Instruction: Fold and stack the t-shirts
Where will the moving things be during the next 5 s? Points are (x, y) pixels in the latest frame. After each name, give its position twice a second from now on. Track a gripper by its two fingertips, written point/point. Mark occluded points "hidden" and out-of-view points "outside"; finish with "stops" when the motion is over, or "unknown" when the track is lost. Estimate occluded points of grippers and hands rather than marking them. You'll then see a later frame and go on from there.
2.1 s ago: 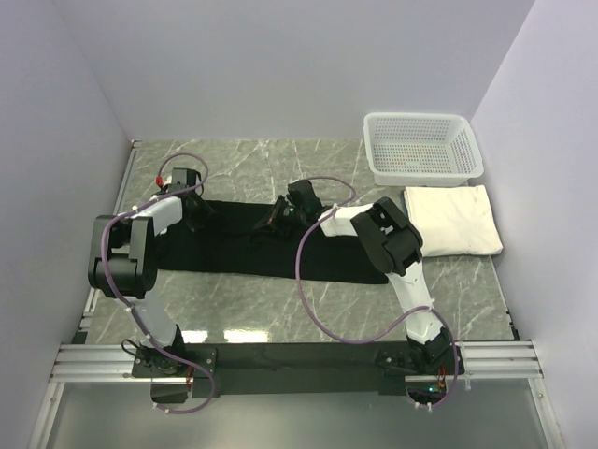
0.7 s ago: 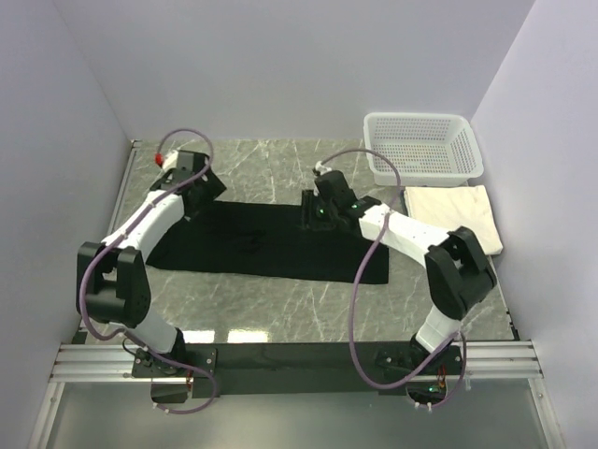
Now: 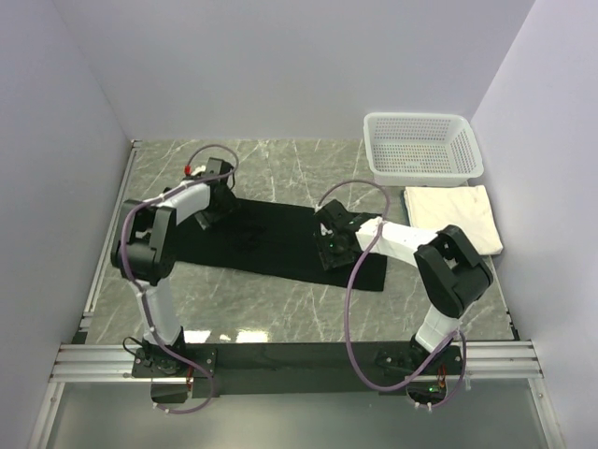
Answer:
black t-shirt: (270, 239) (261, 239) (253, 239) (253, 239) (253, 239) (253, 239) (253, 239) (253, 239) (243, 224) (238, 212) (236, 206)
robot's left gripper: (212, 226)/(232, 213) (224, 184)/(246, 175) (231, 173)/(256, 164) (215, 168)/(242, 153) (229, 315)/(255, 300) (234, 329)/(257, 318) (235, 338)/(254, 330) (248, 336)/(249, 336) (239, 301)/(239, 301) (214, 257)/(214, 257) (205, 231)/(205, 231)
robot's right gripper: (323, 271)/(334, 268) (254, 306)/(263, 299) (247, 297)/(257, 289) (312, 274)/(325, 270) (324, 295)/(336, 293) (321, 297)/(332, 296) (318, 302)/(328, 301) (323, 305)/(323, 305) (300, 267)/(300, 267) (273, 226)/(273, 226) (269, 208)/(269, 208)

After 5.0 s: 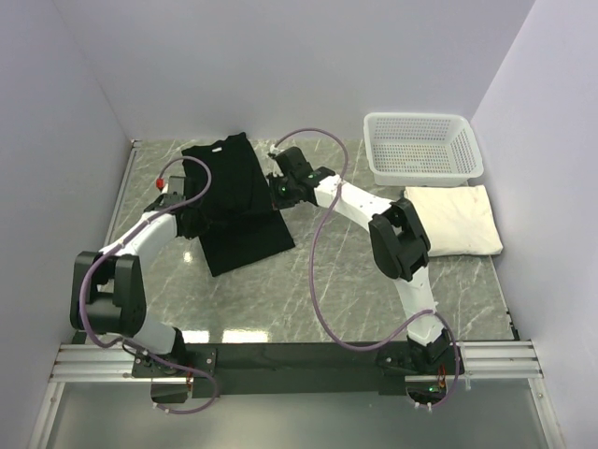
black t-shirt: (235, 206) (235, 204) (235, 204) (235, 204) (235, 204) (235, 204) (235, 204) (233, 201) (233, 204) (251, 224) (258, 232)
robot's left gripper: (205, 230)/(205, 230) (209, 227)/(209, 227) (203, 231)/(212, 224) (214, 224)/(231, 214) (226, 223)/(234, 219) (202, 195)/(219, 186) (209, 208)/(214, 205) (202, 209)/(205, 207) (200, 221)/(207, 215) (206, 254)/(221, 242) (234, 277)/(236, 275)
robot's right gripper: (270, 208)/(270, 208) (273, 204)/(273, 204) (270, 210)/(278, 209) (270, 206)/(281, 206) (270, 232)/(278, 232) (270, 237)/(278, 238) (270, 236)/(277, 237) (271, 239)/(279, 240) (273, 245)/(281, 246) (297, 279)/(304, 280) (286, 281)/(288, 281)

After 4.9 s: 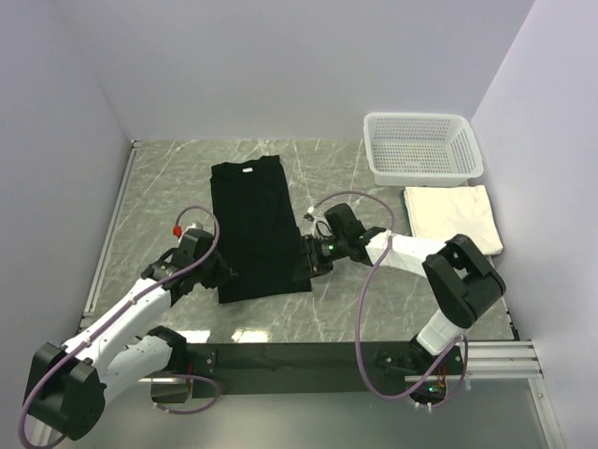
black t-shirt: (258, 232) (258, 232) (258, 232) (259, 234) (262, 235) (264, 236) (264, 236) (270, 235) stops
robot's left gripper: (232, 275)/(236, 272) (232, 296)/(232, 296) (229, 295)/(229, 295) (225, 295)/(225, 295) (224, 301)/(225, 301) (233, 241)/(244, 232) (257, 201)/(266, 197) (267, 208)/(272, 206) (274, 207)/(290, 201) (222, 226)/(248, 215) (210, 299)/(233, 287)
robot's right gripper: (291, 280)/(295, 280) (262, 305)/(262, 305) (283, 286)/(283, 286) (300, 288)/(300, 288) (303, 288)/(303, 288) (312, 275)/(319, 275) (317, 263)/(329, 262) (320, 265)/(334, 264) (323, 263)/(338, 262) (330, 263)/(349, 263) (318, 292)/(338, 291)

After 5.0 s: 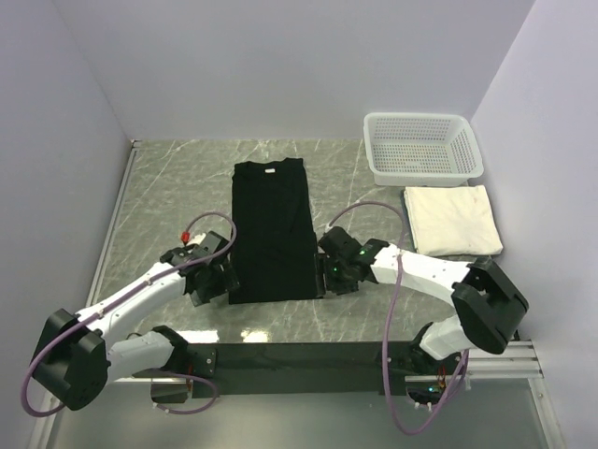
black t-shirt: (273, 234) (273, 234) (273, 234) (273, 234) (273, 234) (273, 234) (273, 234) (273, 234) (273, 234) (275, 241) (281, 255)
robot's left gripper: (211, 300)/(234, 289) (216, 307)/(236, 298) (222, 305)/(237, 299) (226, 304)/(239, 299) (227, 303)/(240, 299) (230, 305)/(242, 301) (225, 306)/(245, 299) (223, 306)/(243, 300) (237, 302)/(245, 300) (239, 307)/(239, 307) (241, 318)/(241, 318)
robot's right gripper: (317, 294)/(337, 292) (315, 294)/(332, 293) (308, 291)/(324, 291) (314, 296)/(328, 295) (315, 295)/(320, 295) (315, 295)/(317, 295) (315, 295)/(317, 295) (316, 295)/(317, 295) (316, 295)/(317, 295) (322, 301)/(324, 300) (340, 313)/(342, 313)

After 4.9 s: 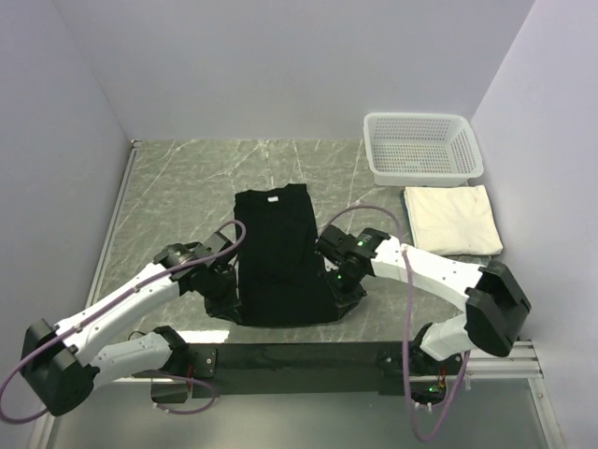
black t-shirt: (281, 259) (280, 246) (279, 238) (278, 234) (278, 229) (278, 228) (278, 227) (277, 225) stops
robot's left gripper: (241, 320)/(241, 320) (237, 264)/(237, 264) (230, 232)/(230, 232) (233, 215)/(233, 215) (233, 209)/(233, 209) (234, 209)/(234, 209) (216, 209)/(236, 199) (238, 203)/(242, 202) (246, 194)/(252, 190) (232, 186)/(250, 174) (248, 232)/(253, 229)
robot's right gripper: (338, 316)/(339, 316) (333, 259)/(334, 259) (322, 228)/(324, 228) (318, 209)/(320, 209) (313, 201)/(315, 200) (311, 202)/(312, 202) (315, 203)/(326, 202) (295, 200)/(301, 198) (304, 190)/(309, 191) (295, 192)/(300, 194) (259, 232)/(263, 233)

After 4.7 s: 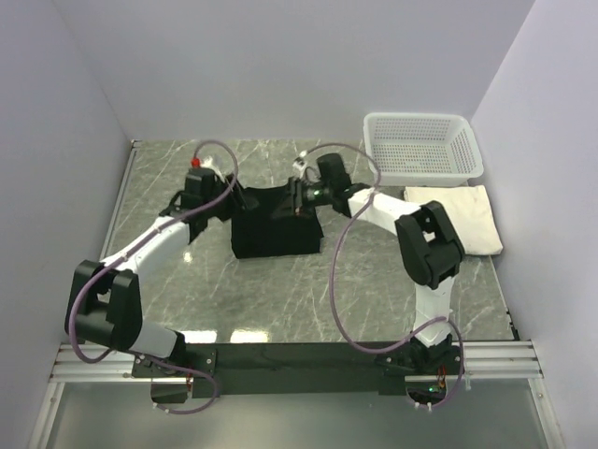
robot's left gripper: (245, 209)/(257, 202) (248, 239)/(250, 238) (243, 226)/(248, 223) (247, 253)/(247, 253) (244, 253)/(244, 253) (236, 252)/(236, 252) (244, 225)/(270, 223) (300, 243)/(318, 258) (307, 250)/(319, 263) (311, 256)/(311, 256) (306, 244)/(306, 244)
robot's right gripper: (271, 217)/(275, 218) (265, 240)/(268, 242) (283, 231)/(286, 232) (300, 247)/(302, 249) (274, 240)/(276, 240) (275, 246)/(277, 248) (326, 204)/(345, 208) (369, 224)/(392, 235) (368, 230)/(391, 241) (354, 228)/(373, 240) (320, 224)/(334, 239)

